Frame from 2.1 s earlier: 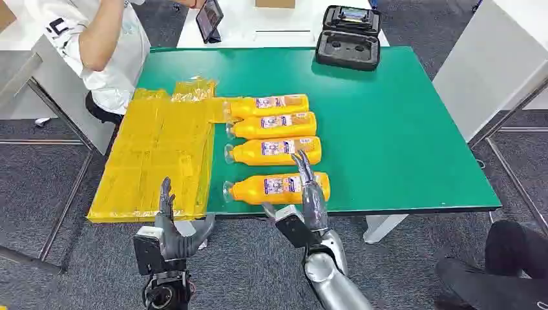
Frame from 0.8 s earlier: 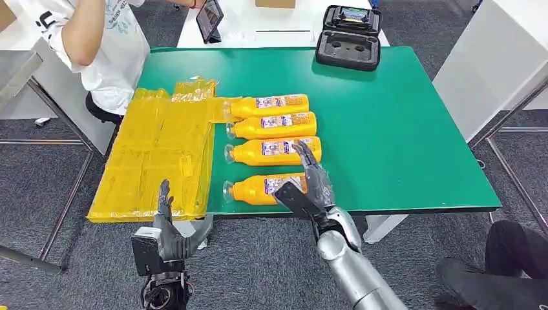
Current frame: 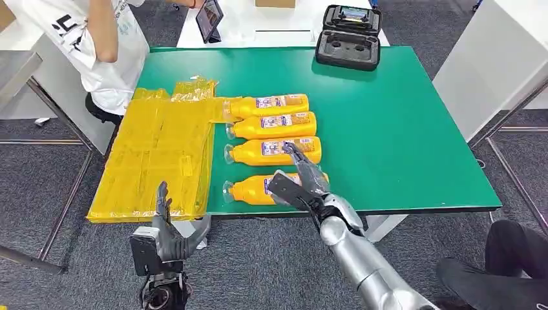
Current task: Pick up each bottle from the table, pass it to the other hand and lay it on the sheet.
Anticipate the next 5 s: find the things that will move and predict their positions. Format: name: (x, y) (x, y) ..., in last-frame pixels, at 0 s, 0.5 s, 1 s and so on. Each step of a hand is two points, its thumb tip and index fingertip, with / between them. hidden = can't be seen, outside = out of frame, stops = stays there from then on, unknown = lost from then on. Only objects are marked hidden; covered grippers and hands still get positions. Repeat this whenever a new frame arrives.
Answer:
orange detergent bottle: (279, 188) (279, 188) (279, 188) (279, 188) (279, 188) (279, 187) (280, 187) (280, 187) (268, 185) (254, 169) (247, 156)
left robot hand: (209, 216)/(164, 182) (205, 217)/(159, 185) (204, 217)/(159, 185) (206, 218)/(161, 185) (206, 221)/(163, 188) (206, 223)/(163, 190) (204, 223)/(161, 191) (202, 223)/(158, 192) (200, 223)/(156, 195) (199, 224)/(154, 196) (198, 223)/(157, 192)
right robot hand: (271, 195)/(284, 145) (272, 206)/(273, 158) (274, 210)/(274, 161) (277, 212)/(276, 163) (281, 211)/(279, 162) (284, 210)/(283, 162) (284, 208)/(283, 165) (285, 205)/(283, 169) (275, 202)/(273, 168) (265, 189)/(264, 153) (259, 178)/(262, 141)
human hand on the left: outside (140, 20)/(148, 25) (129, 82)/(132, 87) (107, 116)/(107, 124) (104, 115)/(106, 122) (114, 125)/(113, 132) (121, 115)/(119, 128) (128, 105)/(125, 123) (133, 95)/(129, 112) stops

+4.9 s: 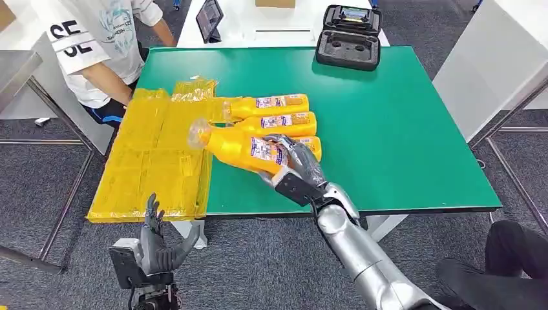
orange detergent bottle: (249, 152) (241, 170) (232, 187) (228, 194) (226, 197) (222, 202) (216, 209) (211, 215) stops
left robot hand: (197, 224)/(154, 194) (204, 220)/(169, 187) (211, 216)/(183, 180) (219, 220)/(193, 181) (228, 224)/(203, 184) (233, 226)/(208, 184) (229, 223)/(207, 179) (226, 221)/(206, 174) (221, 219)/(206, 172) (221, 218)/(206, 171) (223, 217)/(208, 177)
right robot hand: (260, 175)/(264, 138) (253, 193)/(256, 155) (246, 211)/(249, 172) (243, 217)/(246, 178) (241, 221)/(244, 181) (238, 226)/(241, 186) (233, 233)/(234, 194) (228, 239)/(230, 200) stops

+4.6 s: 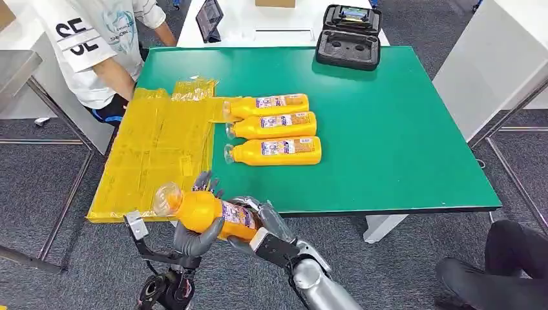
orange detergent bottle: (211, 214) (212, 214) (212, 214) (203, 210) (186, 200) (153, 176) (136, 137) (136, 143) (137, 152) (140, 167) (136, 177)
orange detergent bottle: (276, 152) (276, 152) (276, 152) (276, 152) (278, 152) (287, 162) (293, 189) stops
left robot hand: (222, 218)/(206, 171) (223, 217)/(208, 179) (224, 216)/(210, 186) (216, 208)/(199, 181) (199, 195)/(178, 172) (171, 171)/(143, 150) (159, 144)/(125, 116) (157, 158)/(148, 124) (158, 171)/(163, 135) (162, 185)/(167, 150) (160, 193)/(165, 159)
right robot hand: (228, 239)/(231, 200) (227, 239)/(231, 200) (227, 240)/(231, 200) (229, 241)/(230, 191) (234, 233)/(226, 186) (238, 228)/(220, 184) (240, 228)/(220, 181) (243, 227)/(221, 181) stops
human hand on the left: (136, 92)/(133, 104) (136, 92)/(133, 105) (136, 92)/(133, 105) (154, 81)/(155, 90) (191, 83)/(200, 86) (245, 156)/(258, 166) (250, 182)/(261, 198) outside outside outside outside
human hand on the right: outside outside outside outside outside outside outside outside (541, 231)/(535, 236) (529, 235)/(522, 241) (522, 240)/(514, 247)

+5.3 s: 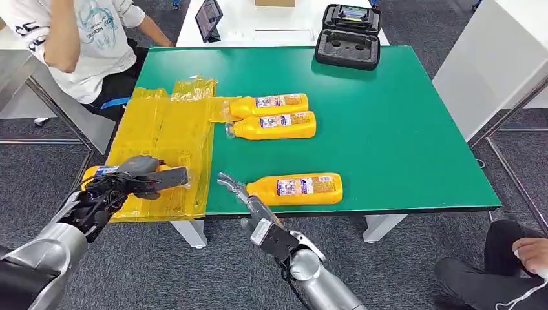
left robot hand: (158, 196)/(164, 162) (156, 200)/(164, 165) (160, 202)/(170, 164) (172, 198)/(178, 160) (180, 190)/(184, 157) (180, 167)/(182, 135) (172, 153)/(172, 118) (147, 159)/(135, 121) (154, 169)/(115, 137) (158, 175)/(103, 146) (158, 174)/(105, 146)
right robot hand: (242, 221)/(218, 178) (241, 218)/(216, 179) (242, 218)/(219, 180) (244, 218)/(222, 182) (246, 220)/(226, 186) (248, 224)/(228, 190) (248, 224)/(234, 186) (250, 207)/(253, 157) (273, 186)/(272, 136) (289, 179)/(284, 129) (294, 192)/(284, 145)
human hand on the left: outside (139, 74)/(138, 89) (139, 80)/(137, 92) (139, 84)/(137, 94) (140, 80)/(138, 93) (138, 84)/(135, 98) (134, 95)/(131, 109) (137, 90)/(133, 102) (136, 92)/(133, 104) stops
human hand on the right: (521, 241)/(513, 248) (516, 242)/(509, 249) (528, 235)/(520, 240) (534, 230)/(526, 233) (542, 235)/(536, 239) outside outside outside outside outside outside

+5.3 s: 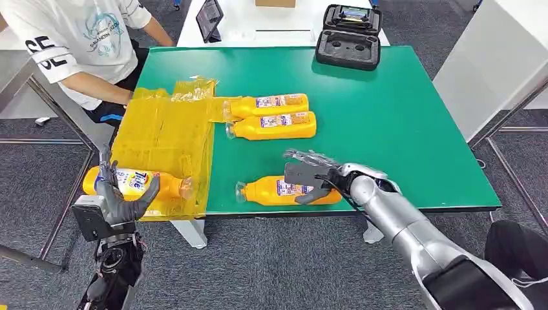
orange detergent bottle: (136, 184) (136, 184) (136, 184) (136, 184) (136, 184) (136, 184) (136, 184) (136, 184) (140, 174) (155, 118) (166, 86)
orange detergent bottle: (292, 189) (292, 189) (292, 189) (292, 189) (292, 189) (292, 189) (291, 186) (289, 181) (256, 154) (228, 166) (215, 185)
left robot hand: (158, 174)/(105, 146) (158, 174)/(108, 146) (159, 176)/(110, 147) (160, 179)/(111, 150) (161, 182)/(113, 153) (163, 185)/(116, 156) (164, 187)/(119, 158) (164, 190)/(118, 161) (164, 195)/(122, 163) (174, 199)/(140, 157) (195, 208)/(167, 156)
right robot hand: (296, 200)/(284, 154) (299, 203)/(286, 158) (302, 206)/(289, 161) (305, 207)/(291, 164) (307, 208)/(293, 166) (308, 207)/(295, 168) (308, 203)/(296, 169) (303, 197)/(297, 164) (271, 181)/(271, 140) (244, 198)/(248, 153) (234, 217)/(235, 171)
human hand on the left: (134, 94)/(131, 107) (133, 96)/(130, 108) (133, 98)/(129, 110) (132, 99)/(129, 111) (132, 99)/(128, 111) (132, 99)/(128, 112) (129, 98)/(128, 111) (120, 88)/(125, 106) (121, 141)/(113, 156) (135, 103)/(128, 116) (135, 63)/(135, 71)

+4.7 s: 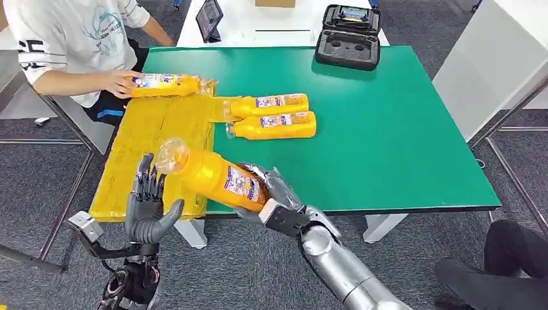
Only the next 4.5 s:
orange detergent bottle: (218, 178) (213, 190) (210, 198) (208, 205) (207, 209) (207, 212) (207, 212) (208, 206) (183, 186) (142, 159)
left robot hand: (181, 200)/(150, 153) (204, 213)/(178, 158) (216, 217)/(194, 162) (224, 220)/(208, 165) (227, 222)/(213, 167) (222, 221)/(212, 180) (221, 219)/(211, 185) (223, 205)/(210, 177) (203, 183)/(180, 159) (166, 162)/(131, 136)
right robot hand: (235, 212)/(239, 165) (233, 220)/(232, 175) (229, 228)/(230, 184) (225, 236)/(228, 193) (223, 240)/(227, 198) (223, 243)/(226, 199) (222, 246)/(224, 194) (224, 244)/(224, 189) (231, 236)/(226, 186) (240, 226)/(227, 183)
human hand on the left: (141, 75)/(135, 86) (131, 54)/(135, 61) (129, 65)/(132, 75) (130, 85)/(129, 98) (130, 92)/(128, 108) stops

